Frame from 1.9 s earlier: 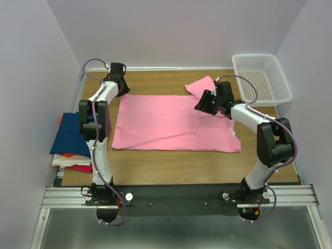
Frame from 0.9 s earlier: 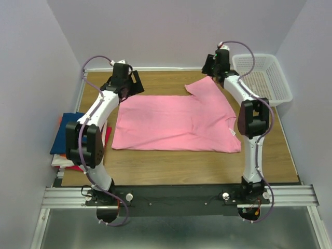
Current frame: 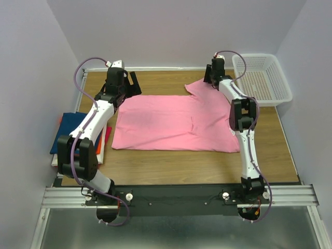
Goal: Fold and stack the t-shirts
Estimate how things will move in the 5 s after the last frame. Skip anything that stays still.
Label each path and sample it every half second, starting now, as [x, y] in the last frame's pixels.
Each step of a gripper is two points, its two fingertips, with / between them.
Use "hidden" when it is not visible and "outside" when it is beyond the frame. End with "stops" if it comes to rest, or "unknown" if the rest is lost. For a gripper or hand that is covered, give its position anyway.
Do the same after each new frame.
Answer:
pink t-shirt: [179, 121] [179, 121] [179, 121] [179, 121] [179, 120] [179, 120] [179, 119] [179, 110] [180, 105] [180, 109] [180, 112]
robot's left gripper: [124, 92]/[139, 88] [124, 92]/[139, 88] [125, 94]/[138, 90] [123, 90]/[129, 87] [121, 94]/[127, 91] [122, 96]/[126, 93] [123, 94]/[123, 94] [123, 83]/[123, 83] [123, 83]/[123, 83] [122, 92]/[122, 92] [123, 95]/[123, 95]
robot's right gripper: [205, 79]/[211, 80] [205, 81]/[211, 82] [208, 82]/[208, 82] [209, 80]/[209, 80] [209, 74]/[209, 74] [208, 76]/[208, 76] [210, 75]/[210, 75] [218, 60]/[218, 60] [219, 74]/[219, 74] [223, 86]/[223, 86] [224, 92]/[224, 92]

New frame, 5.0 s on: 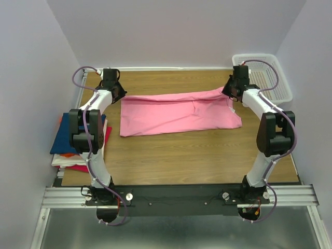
robot's left gripper: [123, 95]/[123, 95] [123, 97]/[123, 97] [123, 100]/[123, 100] [123, 106]/[123, 106] [117, 107]/[127, 99] [119, 101]/[130, 96] [123, 102]/[134, 98] [124, 103]/[135, 98] [125, 104]/[135, 99] [126, 104]/[136, 100] [128, 105]/[138, 101]
robot's right gripper: [224, 92]/[224, 92] [226, 94]/[226, 94] [228, 95]/[228, 95] [227, 104]/[227, 104] [223, 104]/[231, 108] [214, 95]/[222, 98] [208, 100]/[209, 100] [210, 103]/[210, 103] [209, 101]/[209, 101] [200, 117]/[200, 117] [202, 117]/[205, 118]

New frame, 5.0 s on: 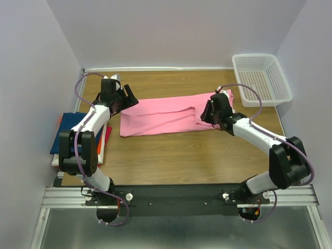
pink t-shirt: [179, 114] [179, 113] [179, 113] [179, 115] [181, 124] [181, 127] [182, 126] [185, 124] stops
robot's left gripper: [128, 106]/[138, 101] [136, 112]/[145, 109] [141, 126]/[144, 125] [163, 141]/[165, 141] [188, 161]/[191, 162] [185, 143]/[189, 143] [172, 155]/[173, 155] [181, 154]/[181, 154] [182, 141]/[183, 141] [163, 148]/[169, 148] [157, 156]/[164, 154]
robot's right gripper: [202, 116]/[206, 117] [205, 116]/[209, 118] [207, 115]/[212, 117] [204, 102]/[209, 103] [193, 96]/[200, 95] [195, 90]/[202, 90] [204, 95]/[205, 95] [201, 86]/[203, 86] [199, 83]/[206, 84] [203, 108]/[210, 110] [199, 138]/[205, 139]

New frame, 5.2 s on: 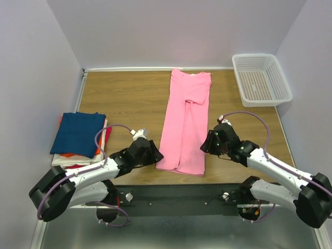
pink t-shirt: [186, 123] [186, 123] [185, 125] [185, 126] [185, 124] [186, 115] [186, 111] [186, 108] stops
robot's left gripper: [157, 158]/[163, 156] [158, 161]/[164, 160] [159, 164]/[161, 163] [162, 169]/[162, 169] [169, 160]/[169, 160] [172, 138]/[172, 138] [175, 122]/[175, 122] [171, 113]/[171, 113] [170, 107]/[170, 107] [163, 103]/[172, 101] [168, 102]/[169, 102]
robot's right gripper: [201, 147]/[206, 148] [202, 158]/[206, 159] [202, 172]/[207, 174] [204, 175]/[204, 175] [203, 166]/[203, 166] [201, 136]/[201, 136] [202, 119]/[202, 119] [199, 113]/[199, 113] [200, 110]/[200, 110] [201, 107]/[204, 108] [195, 102]/[202, 105]

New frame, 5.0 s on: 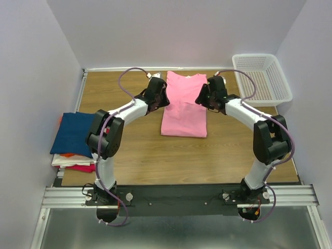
pink t-shirt: [185, 106] [185, 106] [185, 106] [185, 106] [185, 106] [185, 106] [186, 106] [186, 106] [186, 107] [186, 107] [185, 116]
robot's left gripper: [167, 102]/[168, 102] [171, 107]/[171, 107] [166, 105]/[166, 105] [165, 103]/[165, 103] [172, 115]/[173, 115] [167, 130]/[167, 130] [163, 131]/[168, 130] [159, 130]/[165, 129] [162, 132]/[166, 131] [166, 133]/[166, 133] [165, 142]/[165, 142]
robot's right gripper: [196, 101]/[203, 104] [191, 109]/[197, 111] [195, 108]/[201, 110] [196, 108]/[202, 109] [193, 122]/[199, 124] [203, 136]/[207, 138] [203, 131]/[208, 133] [204, 131]/[209, 133] [204, 134]/[208, 135] [205, 135]/[205, 135] [207, 143]/[207, 143]

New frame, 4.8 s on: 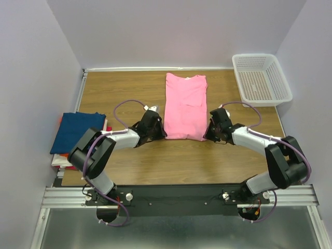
pink t-shirt: [186, 108] [185, 124] [184, 129] [184, 133] stops
robot's left gripper: [167, 135]/[167, 135] [167, 158]/[167, 158] [163, 149]/[170, 148] [170, 135]/[170, 135] [168, 136]/[168, 136] [167, 135]/[167, 135] [164, 134]/[164, 134] [161, 129]/[161, 129] [155, 142]/[160, 141] [158, 165]/[164, 163] [159, 167]/[163, 166]
robot's right gripper: [204, 137]/[204, 137] [209, 156]/[209, 156] [209, 152]/[212, 154] [196, 133]/[196, 133] [185, 134]/[185, 134] [182, 132]/[182, 132] [185, 131]/[185, 131] [192, 123]/[192, 123] [198, 137]/[203, 139] [205, 163]/[210, 165] [205, 163]/[210, 166]

